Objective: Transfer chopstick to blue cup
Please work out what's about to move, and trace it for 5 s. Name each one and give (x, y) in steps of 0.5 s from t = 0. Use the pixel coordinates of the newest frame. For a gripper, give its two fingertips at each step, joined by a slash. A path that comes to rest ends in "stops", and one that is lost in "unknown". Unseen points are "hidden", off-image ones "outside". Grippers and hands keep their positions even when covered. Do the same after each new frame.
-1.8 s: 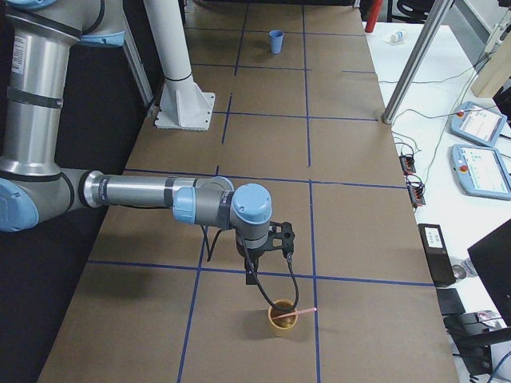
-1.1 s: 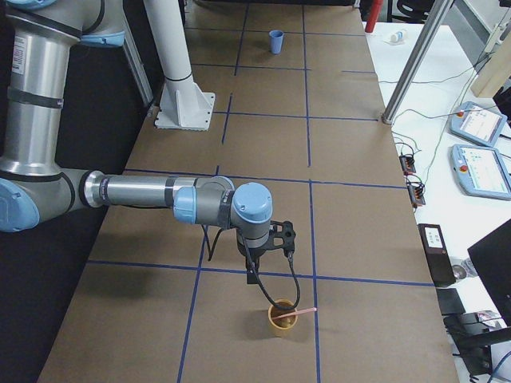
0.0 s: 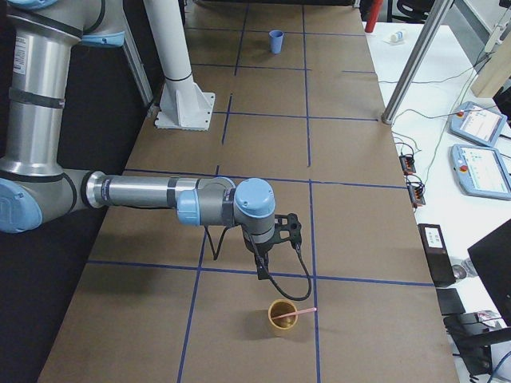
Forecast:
blue cup: (276, 41) (276, 41) (276, 41) (276, 41) (277, 46) (281, 58) (284, 70) (277, 91) (275, 98) (274, 100) (273, 103)
robot's left gripper: outside/(287, 0) (285, 14)/(283, 20) (277, 26)/(275, 32) (274, 31)/(273, 36) (275, 36)/(275, 37) (284, 37)/(284, 38) (285, 59)/(285, 60) (276, 85)/(276, 86) (271, 93)/(271, 93) (271, 96)/(271, 97) (272, 91)/(273, 96)

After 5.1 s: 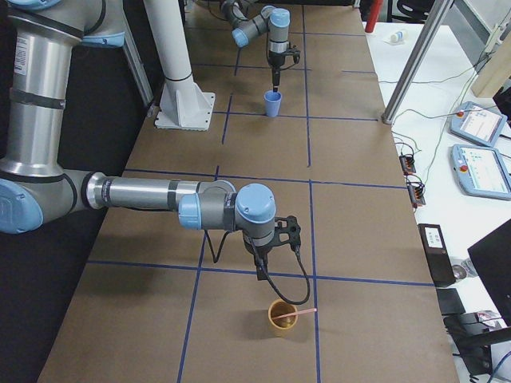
robot's left gripper: (274, 85)/(274, 92) (285, 52)/(282, 61) (298, 17)/(292, 25) outside outside stops
robot's right gripper: (259, 245)/(262, 273) (258, 246)/(261, 274) (250, 260)/(252, 290) (266, 271)/(267, 303) (289, 292)/(292, 324) (300, 302)/(302, 334) (305, 298)/(308, 329) (308, 298)/(310, 321) (311, 306)/(311, 310) (315, 302)/(315, 305) (319, 298)/(319, 301)

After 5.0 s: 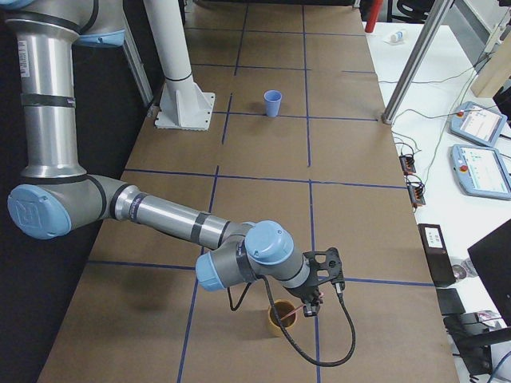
pink chopstick: (302, 307) (306, 287) (310, 267) (310, 228) (305, 171) (299, 113) (292, 97) (285, 82) (282, 85) (279, 87) (279, 90)
robot's right gripper: (319, 298)/(319, 301) (323, 293)/(324, 297) (327, 265)/(327, 268) (334, 212)/(335, 215) (331, 156)/(331, 158) (315, 103)/(315, 105) (299, 78)/(299, 79) (295, 73)/(295, 74) (291, 75)/(291, 76) (287, 81)/(286, 83) (284, 84)/(284, 86)

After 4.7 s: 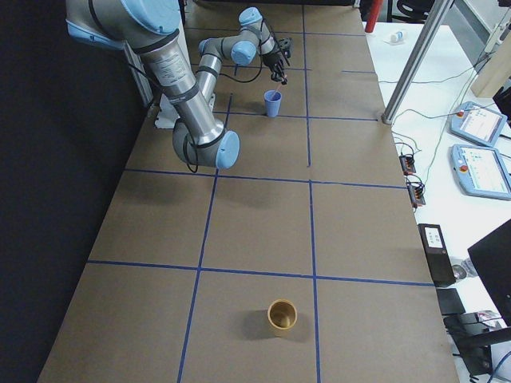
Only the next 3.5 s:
robot's left gripper: outside outside outside outside outside/(279, 1) stops
robot's right gripper: (285, 83)/(285, 84) (285, 84)/(284, 88) (290, 77)/(287, 91) (300, 99)/(301, 112) (310, 136)/(316, 152) (296, 194)/(304, 215) (262, 240)/(266, 266) (257, 244)/(259, 270)

